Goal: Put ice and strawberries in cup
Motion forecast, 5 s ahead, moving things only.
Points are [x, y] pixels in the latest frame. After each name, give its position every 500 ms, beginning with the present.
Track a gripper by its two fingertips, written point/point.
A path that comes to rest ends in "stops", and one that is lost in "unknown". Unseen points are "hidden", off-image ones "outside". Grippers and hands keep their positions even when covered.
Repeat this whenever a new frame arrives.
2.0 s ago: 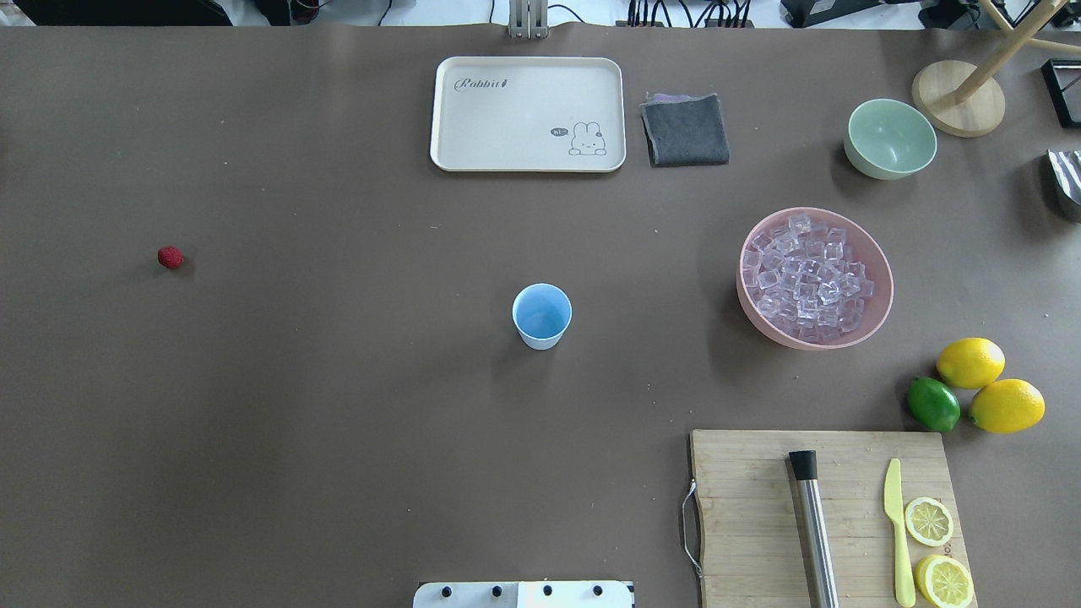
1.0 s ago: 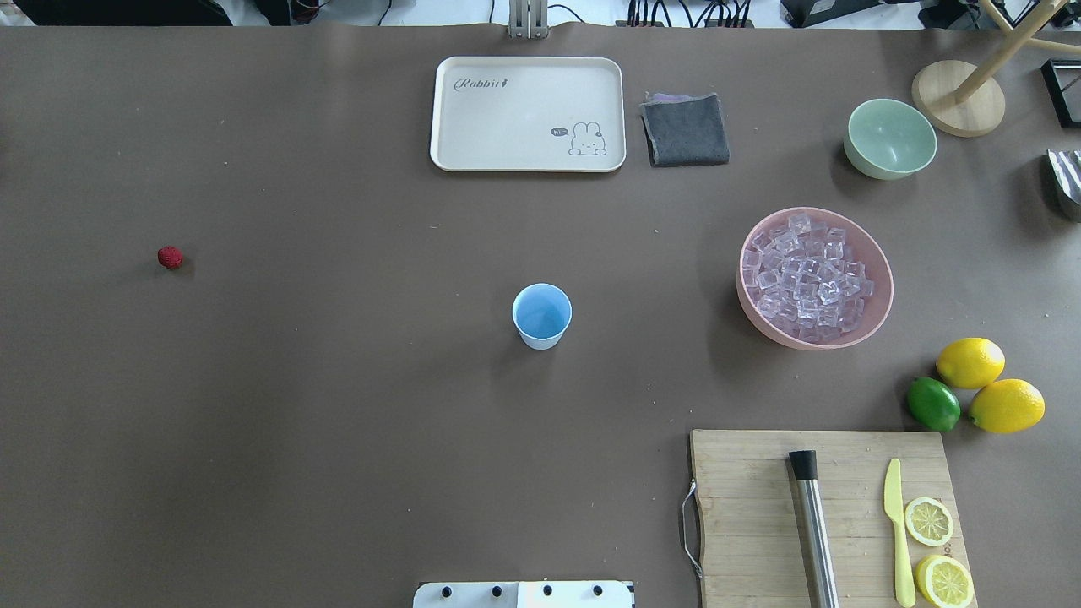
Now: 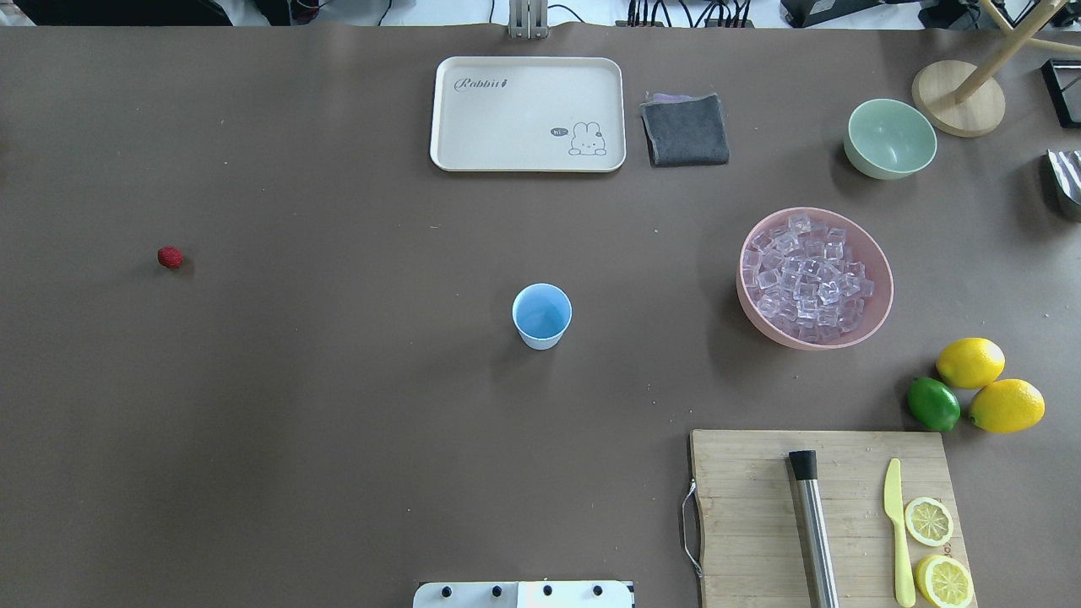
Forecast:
robot's right gripper: outside outside outside outside [1075, 243]/outside [954, 254]/[1013, 237] [851, 277]/[904, 258] [826, 298]/[872, 281] [822, 297]/[862, 283] stops

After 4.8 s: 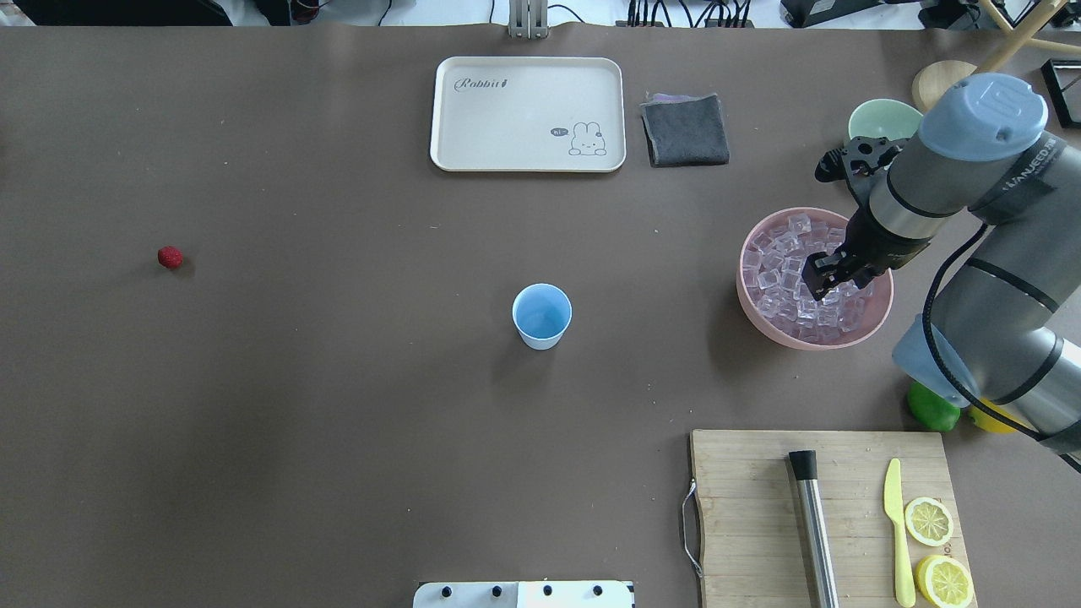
clear ice cube: [828, 297] [828, 297] [828, 297] [829, 296] [817, 289] [747, 279] [642, 293] [583, 315] [558, 313] [543, 311] [540, 329]
robot's right gripper: [815, 294]/[854, 283] [816, 299]/[852, 288] [814, 301]/[848, 291] [823, 299]/[837, 295] [825, 289]/[840, 285] [768, 270]/[783, 267] [633, 292]/[649, 291] [563, 321]/[579, 321] [541, 318]/[558, 319] [527, 303]/[552, 306] [551, 285]/[597, 292]

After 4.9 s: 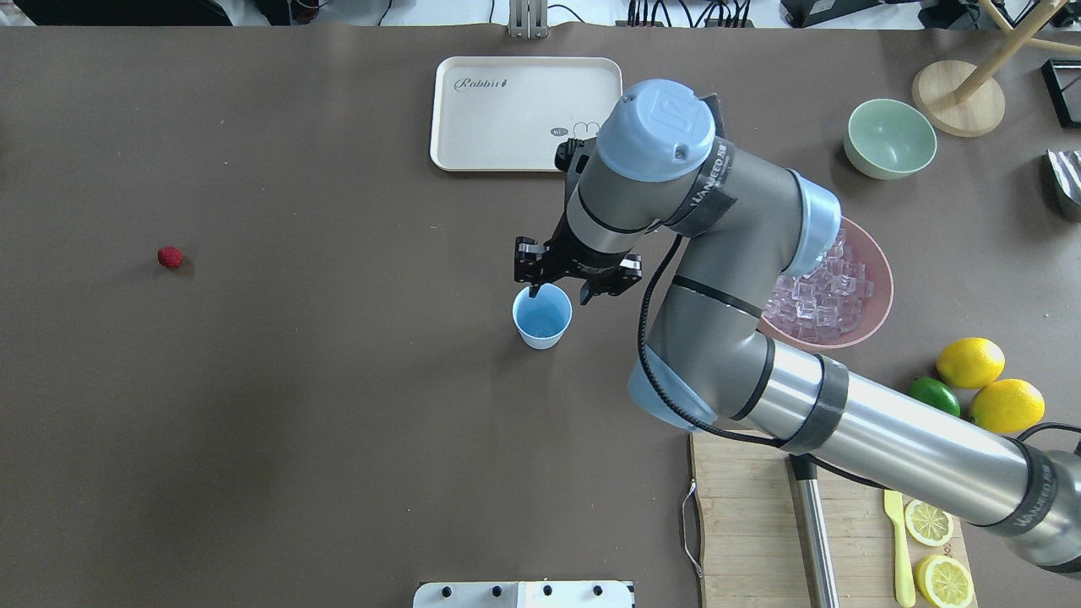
clear ice cube: [807, 311] [807, 311] [807, 311] [807, 311] [807, 311] [807, 311] [807, 311] [807, 312] [806, 304] [747, 282] [626, 281]
robot's right gripper: [532, 292]/[579, 298] [648, 258]/[692, 269] [751, 271]/[797, 284] [786, 280]/[831, 292] [789, 290]/[835, 301] [783, 300]/[827, 310] [784, 307]/[824, 314] [786, 309]/[823, 316] [796, 309]/[812, 312] [746, 280]/[763, 283] [604, 284]/[623, 288]

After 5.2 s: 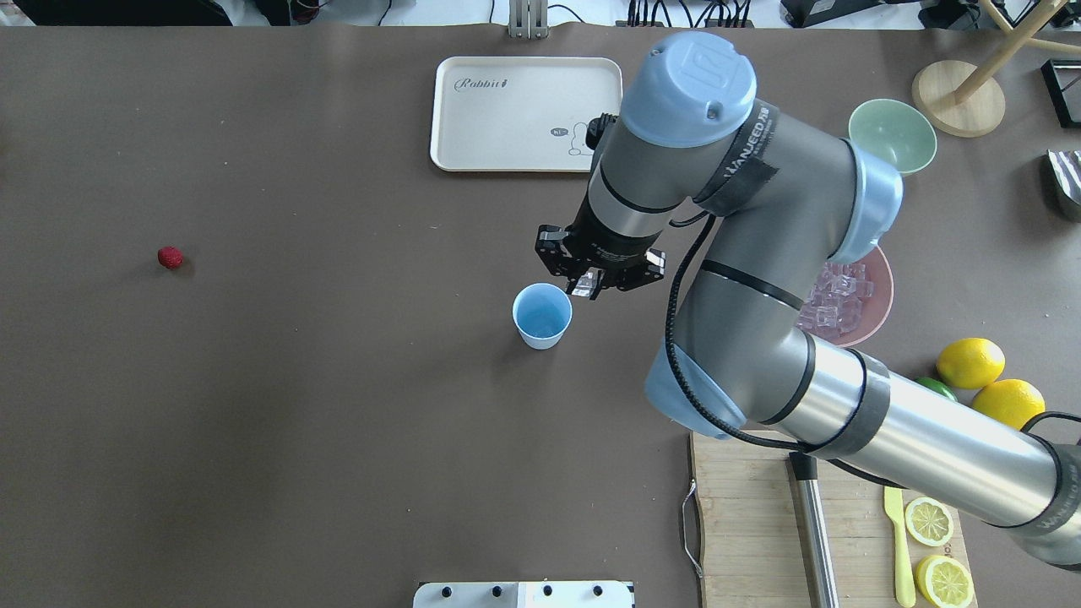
clear ice cube: [584, 284] [564, 300] [543, 317] [534, 324] stops
robot's right gripper: [572, 288]/[590, 292] [533, 302]/[550, 306] [517, 307]/[561, 317] [560, 279]/[629, 296] [689, 259]/[761, 271] [752, 273]/[823, 280] [784, 242]/[846, 245] [783, 235]/[843, 232] [798, 250]/[858, 249] [818, 275]/[876, 280] [804, 306]/[857, 313]

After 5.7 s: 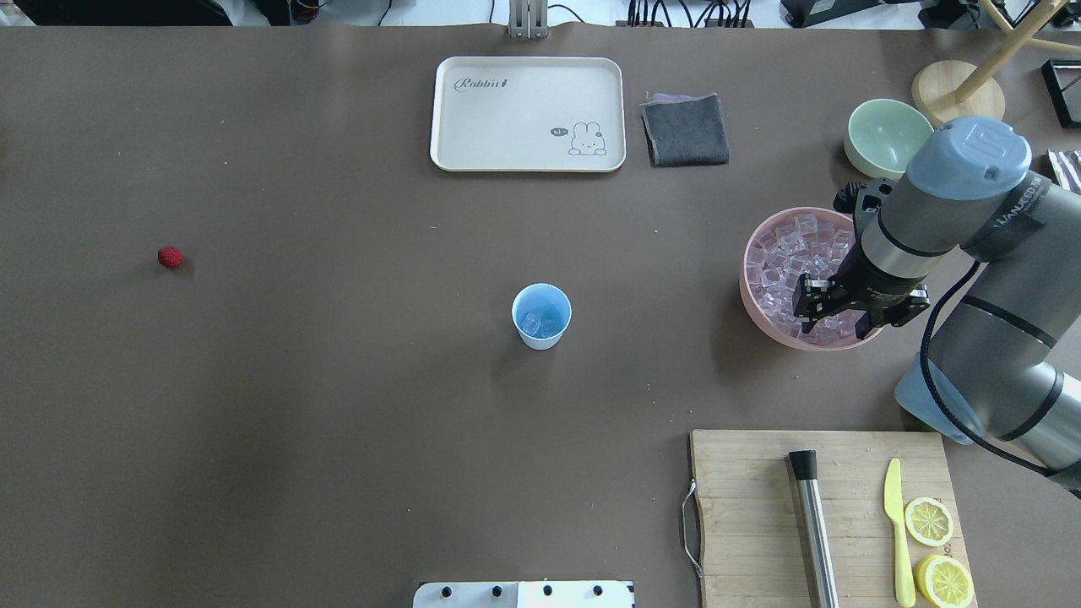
clear ice cube: [831, 319] [831, 319] [828, 318] [829, 316] [829, 316] [827, 315] [823, 304] [774, 280] [697, 259] [581, 289] [548, 308]
robot's right gripper: [806, 328]/[855, 333] [804, 330]/[850, 333] [801, 325]/[843, 327] [808, 316]/[849, 320] [809, 316]/[846, 320] [813, 318]/[833, 320] [808, 305]/[828, 308] [800, 289]/[821, 292] [681, 256]/[703, 260] [558, 294]/[579, 298] [535, 305]/[555, 309]

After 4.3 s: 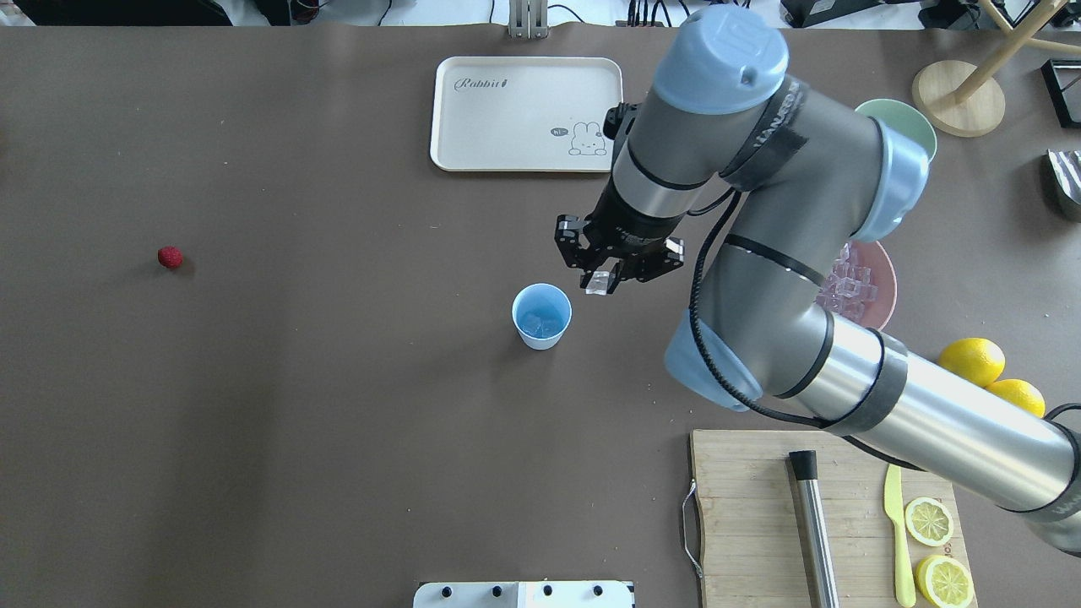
clear ice cube: [598, 282] [551, 303] [544, 318] stops
red strawberry: [171, 257] [171, 257] [171, 257] [171, 257] [171, 257] [171, 257] [171, 257] [176, 254] [186, 249] [277, 234] [414, 287]
robot's left gripper: outside outside outside outside outside/[56, 208] [113, 240]/[171, 235] [150, 256]/[203, 252] [164, 260]/[196, 257] [177, 253]/[196, 250] [260, 227]/[281, 219] [413, 285]/[435, 276]
robot's right gripper: [584, 282]/[606, 287] [537, 302]/[557, 306] [525, 314]/[558, 319] [565, 270]/[618, 279] [715, 215]/[765, 220] [823, 197]/[871, 198] [850, 193]/[897, 193] [853, 192]/[901, 193] [852, 190]/[899, 192] [867, 189]/[913, 189] [926, 174]/[972, 170]

